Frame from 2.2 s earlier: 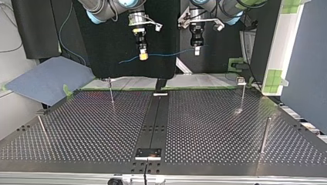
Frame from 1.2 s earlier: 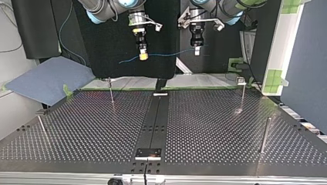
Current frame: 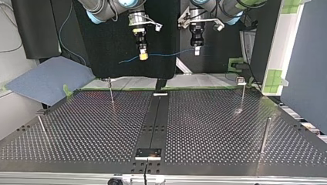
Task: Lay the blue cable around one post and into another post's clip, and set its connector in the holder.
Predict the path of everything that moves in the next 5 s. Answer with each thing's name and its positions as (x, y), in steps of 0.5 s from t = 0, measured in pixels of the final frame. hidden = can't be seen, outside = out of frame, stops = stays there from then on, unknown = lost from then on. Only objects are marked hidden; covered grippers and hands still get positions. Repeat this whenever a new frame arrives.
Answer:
blue cable: (186, 51) (186, 51) (186, 51) (186, 51) (186, 51) (186, 51) (186, 51) (187, 52) (187, 53) (189, 62) (194, 70)
robot's left gripper: (197, 54) (197, 54) (197, 54) (197, 54) (197, 54) (197, 54) (194, 51) (193, 51) (194, 56) (200, 66) (215, 73)
robot's right gripper: (144, 56) (144, 56) (144, 56) (144, 56) (144, 56) (144, 56) (149, 49) (150, 48) (149, 56) (151, 66) (152, 76)

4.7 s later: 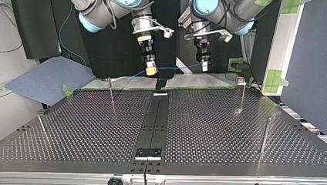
blue cable: (190, 66) (197, 72) (210, 83) (228, 89) (241, 100) (248, 112) (250, 119) (250, 122) (245, 123) (239, 122) (235, 120)
robot's left gripper: (205, 70) (224, 75) (247, 87) (270, 97) (293, 112) (312, 131) outside (321, 149) (300, 148) (295, 145) (286, 137)
robot's right gripper: (152, 70) (154, 80) (161, 84) (175, 89) (182, 98) (188, 103) (190, 109) (190, 112) (187, 113) (184, 110) (180, 104)

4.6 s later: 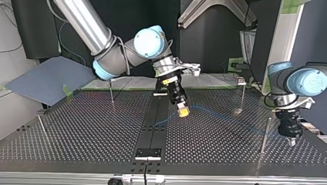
blue cable: (238, 122) (234, 120) (231, 117) (226, 115) (221, 116) (215, 114) (207, 113) (201, 107) (197, 98) (193, 92) (191, 95)
robot's left gripper: (293, 144) (285, 136) (277, 136) (272, 132) (267, 131) (268, 130) stops
robot's right gripper: (183, 109) (180, 103) (176, 99) (168, 94) (155, 91) (140, 87) (118, 82) (104, 71) (103, 57) (100, 46) (93, 51)

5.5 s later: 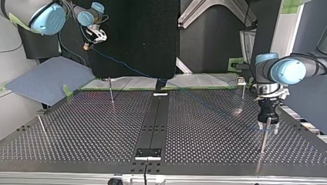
blue cable: (189, 94) (185, 92) (187, 90) (190, 90) (194, 89) (196, 91) (196, 93) stops
robot's left gripper: (269, 130) (262, 127) (261, 127) (261, 127) (260, 126) (263, 120) (254, 113) (248, 110) (247, 106) (246, 99) (253, 97)
robot's right gripper: (88, 47) (81, 46) (79, 56) (80, 64) (87, 68) (90, 68) (91, 68) (92, 68) stops

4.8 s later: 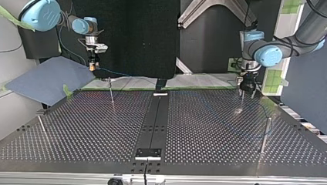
robot's left gripper: (247, 95) (271, 105) (302, 121) (318, 140) outside outside (293, 111) (278, 102) (271, 94) (276, 99) (279, 100)

